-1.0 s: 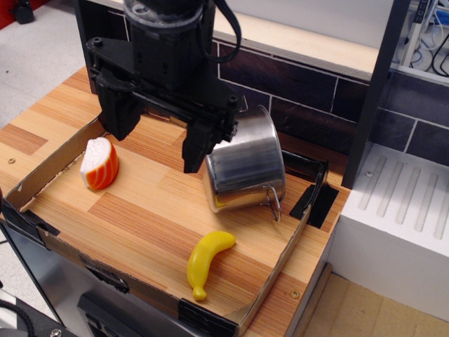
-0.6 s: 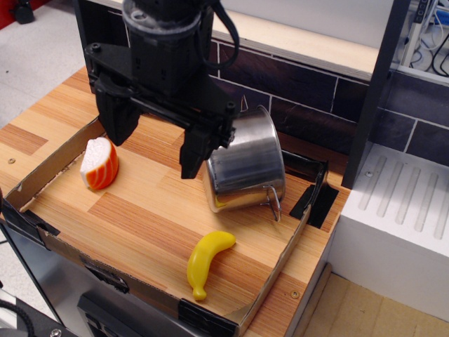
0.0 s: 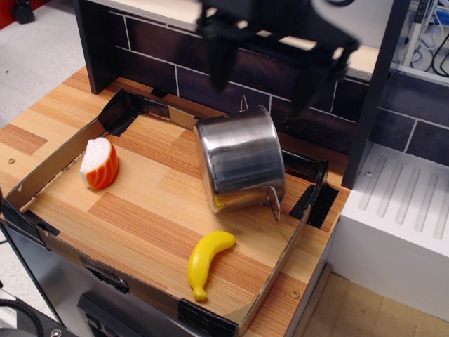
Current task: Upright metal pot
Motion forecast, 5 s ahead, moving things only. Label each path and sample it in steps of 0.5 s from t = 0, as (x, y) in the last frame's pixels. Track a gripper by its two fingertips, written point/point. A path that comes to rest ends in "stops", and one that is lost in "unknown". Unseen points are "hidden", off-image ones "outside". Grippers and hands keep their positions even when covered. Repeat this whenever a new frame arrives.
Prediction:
metal pot: (241, 160) (241, 160) (241, 160) (241, 160) (232, 161) (222, 171) (204, 171) (209, 140) (212, 141) (211, 148) (209, 157)
black robot gripper: (218, 90)/(295, 116) (259, 80)/(329, 105) (248, 95)/(305, 126) (228, 98)/(282, 133) (218, 107)/(267, 138) (217, 118)/(234, 131) (199, 118)/(209, 128) (191, 93)/(200, 99) (184, 100)/(192, 104) (171, 127)/(185, 125) (152, 126)/(197, 132)

